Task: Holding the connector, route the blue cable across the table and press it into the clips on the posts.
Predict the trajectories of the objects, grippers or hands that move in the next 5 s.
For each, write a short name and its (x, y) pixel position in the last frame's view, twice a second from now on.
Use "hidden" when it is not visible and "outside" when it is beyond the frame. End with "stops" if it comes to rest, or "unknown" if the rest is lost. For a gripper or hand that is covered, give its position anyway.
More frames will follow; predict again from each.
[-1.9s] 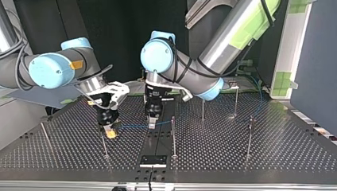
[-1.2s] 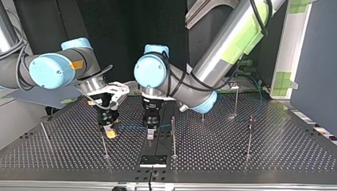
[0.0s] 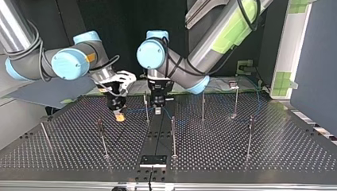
blue cable with connector: (199, 102) (199, 100) (199, 98) (198, 96) (198, 97) (196, 99) (195, 100) (193, 102) (191, 103) (189, 104) (188, 104)
robot's left gripper: (158, 113) (158, 104) (160, 90) (159, 83) (157, 89) (158, 92) (156, 103) (159, 107) (161, 108) (162, 106) (158, 97)
robot's right gripper: (123, 114) (124, 105) (124, 97) (129, 84) (125, 88) (123, 91) (120, 95) (114, 98) (109, 102) stops

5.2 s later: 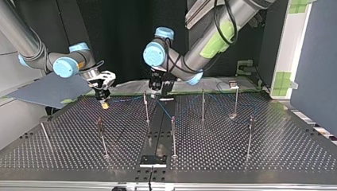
blue cable with connector: (188, 104) (187, 104) (185, 104) (185, 104) (184, 104) (184, 104) (184, 104) (184, 104) (184, 104) (183, 105) (179, 107)
robot's left gripper: (154, 93) (142, 86) (131, 79) (129, 77) (128, 81) (125, 93) (128, 98) (129, 101) (128, 101) (126, 101) (121, 106)
robot's right gripper: (108, 103) (105, 103) (101, 100) (99, 99) (99, 99) (99, 99) (99, 99) (99, 99) (99, 100) (97, 103) (86, 114)

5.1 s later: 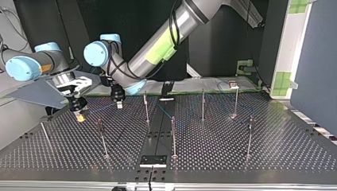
blue cable with connector: (178, 107) (175, 108) (174, 109) (172, 110) stops
robot's left gripper: (120, 107) (118, 108) (117, 116) (117, 126) (121, 136) (120, 134) (119, 129) (120, 119) (111, 117) (110, 118) (113, 120)
robot's right gripper: (85, 115) (77, 119) (71, 121) (73, 122) (71, 127) stops

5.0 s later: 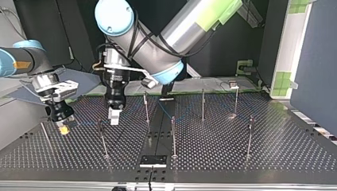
robot's left gripper: (113, 120) (123, 120) (126, 109) (133, 98) (141, 89) (147, 81) (155, 72) (163, 63) (171, 52) (180, 42) (182, 39)

